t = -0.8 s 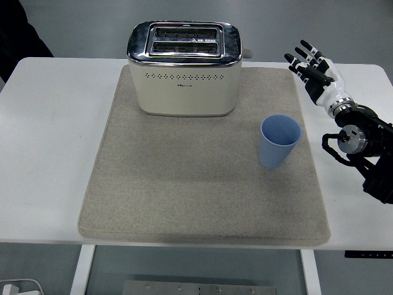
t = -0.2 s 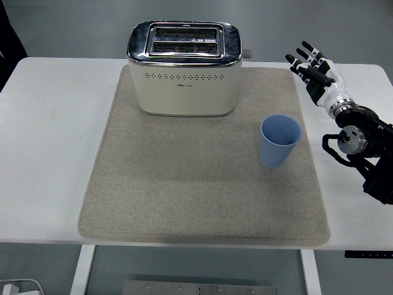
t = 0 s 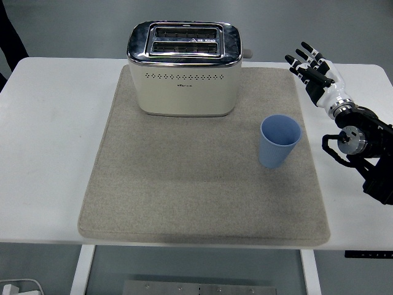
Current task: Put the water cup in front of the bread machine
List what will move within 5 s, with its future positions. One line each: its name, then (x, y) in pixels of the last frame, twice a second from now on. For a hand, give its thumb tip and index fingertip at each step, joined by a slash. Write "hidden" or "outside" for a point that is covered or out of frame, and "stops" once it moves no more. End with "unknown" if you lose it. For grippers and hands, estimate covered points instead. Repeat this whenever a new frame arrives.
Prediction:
black and white robot hand: (286, 57)/(302, 43) (290, 55)/(308, 41) (288, 55)/(308, 38) (289, 57)/(310, 37) (303, 73)/(319, 48) (320, 111)/(333, 76) (331, 150)/(339, 113) (311, 163)/(318, 122) (295, 159)/(302, 117) (279, 155)/(286, 113) (267, 157)/(271, 113)

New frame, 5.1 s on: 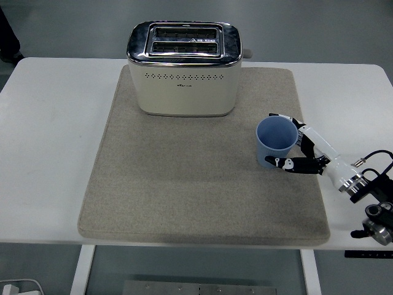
blue plastic cup: (275, 141) (269, 137) (265, 128) (224, 123) (191, 124) (185, 123) stops
black and white robot hand: (265, 159)/(270, 114) (263, 154)/(264, 113) (259, 144)/(260, 103) (218, 138)/(219, 97) (185, 137)/(186, 99) (179, 136)/(182, 95) (180, 137)/(184, 94) (202, 133)/(206, 91) (243, 127)/(249, 89) (281, 97)/(294, 63) (285, 63)/(306, 33)

